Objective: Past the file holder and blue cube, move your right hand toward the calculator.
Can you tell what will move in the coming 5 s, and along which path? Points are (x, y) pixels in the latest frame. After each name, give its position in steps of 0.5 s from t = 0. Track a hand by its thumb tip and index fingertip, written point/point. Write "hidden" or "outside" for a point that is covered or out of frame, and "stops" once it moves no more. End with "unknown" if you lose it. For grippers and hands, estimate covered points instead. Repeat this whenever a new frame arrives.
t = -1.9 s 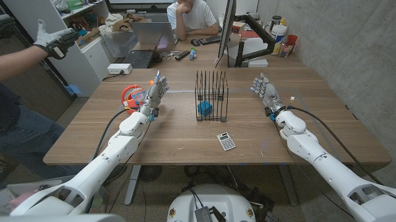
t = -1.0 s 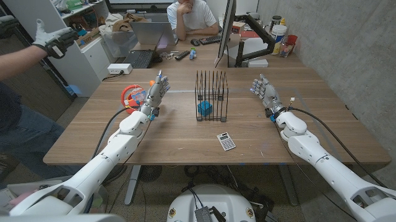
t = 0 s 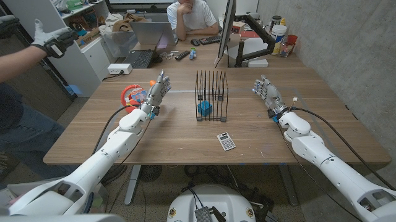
left robot hand: (163, 70)/(168, 76) (164, 70)/(169, 76) (165, 69)/(170, 76) (166, 68)/(171, 76) (167, 68)/(172, 76) (168, 68)/(173, 75) (169, 68)/(174, 75) (170, 68)/(175, 75) (171, 67)/(175, 75) (173, 67)/(176, 75) (175, 67)/(178, 75)
right robot hand: (262, 75)/(256, 80) (263, 76)/(257, 81) (267, 76)/(261, 81) (271, 78)/(265, 83) (273, 80)/(267, 83) (275, 81)/(268, 84) (278, 81)/(269, 83) (280, 80)/(271, 80) (282, 79)/(271, 78) stops
gloved human hand on the right: (37, 20)/(70, 27) (35, 21)/(70, 28) (33, 23)/(67, 30) (26, 23)/(63, 30) (19, 25)/(56, 30) (12, 25)/(49, 28) (3, 24)/(40, 24) (0, 22)/(29, 19) (0, 22)/(23, 17) (0, 21)/(17, 16) (0, 20)/(13, 15)
bare human hand on the left: (187, 4)/(191, 6) (187, 5)/(192, 7) (187, 5)/(193, 7) (189, 6)/(195, 7) (189, 6)/(196, 9) (191, 7)/(198, 10) (192, 8)/(201, 14) stops

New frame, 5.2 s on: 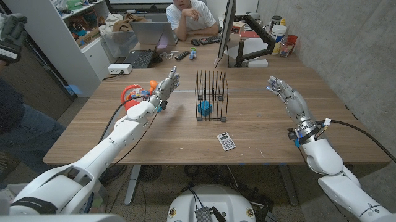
right robot hand: (278, 81)/(270, 77) (273, 83)/(267, 79) (269, 84)/(264, 79) (267, 86)/(260, 79) (264, 89)/(256, 81) (257, 93)/(249, 83) (250, 96)/(243, 84) (247, 100)/(241, 86) (243, 104)/(237, 89) (238, 108)/(233, 92) (233, 112)/(228, 96)
gloved human hand on the right: (0, 20)/(14, 15) (0, 22)/(8, 15) (0, 24)/(4, 16) (0, 28)/(3, 21) (0, 34)/(2, 27) (0, 37)/(1, 28) outside outside outside outside outside
bare human hand on the left: (192, 9)/(201, 15) (185, 6)/(191, 7) (183, 5)/(189, 5) stops

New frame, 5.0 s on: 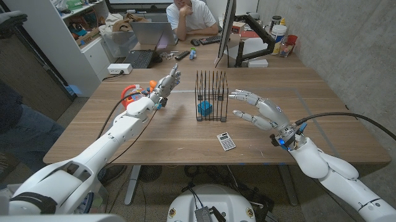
right robot hand: (233, 112)/(228, 96) (231, 116)/(226, 101) (229, 120)/(223, 105) (226, 123)/(220, 109) (224, 125)/(218, 112) (221, 126)/(216, 113) (219, 128)/(213, 115) (217, 129)/(211, 117) (216, 131)/(210, 119) (215, 132)/(209, 120) (213, 133)/(209, 121)
bare human hand on the left: (181, 7)/(187, 5) (181, 7)/(187, 5) (181, 7)/(187, 5) (181, 7)/(187, 5) (183, 9)/(189, 7) (185, 13)/(191, 12) (188, 18)/(193, 17) (184, 30)/(189, 32) stops

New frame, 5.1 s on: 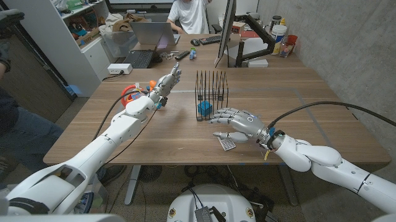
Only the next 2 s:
right robot hand: (213, 134)/(209, 121) (212, 135)/(209, 123) (212, 136)/(209, 124) (210, 138)/(207, 127) (209, 140)/(205, 129)
gloved human hand on the right: (0, 44)/(7, 38) (0, 45)/(9, 39) (0, 46)/(10, 40) (1, 49)/(11, 45) (1, 51)/(12, 49)

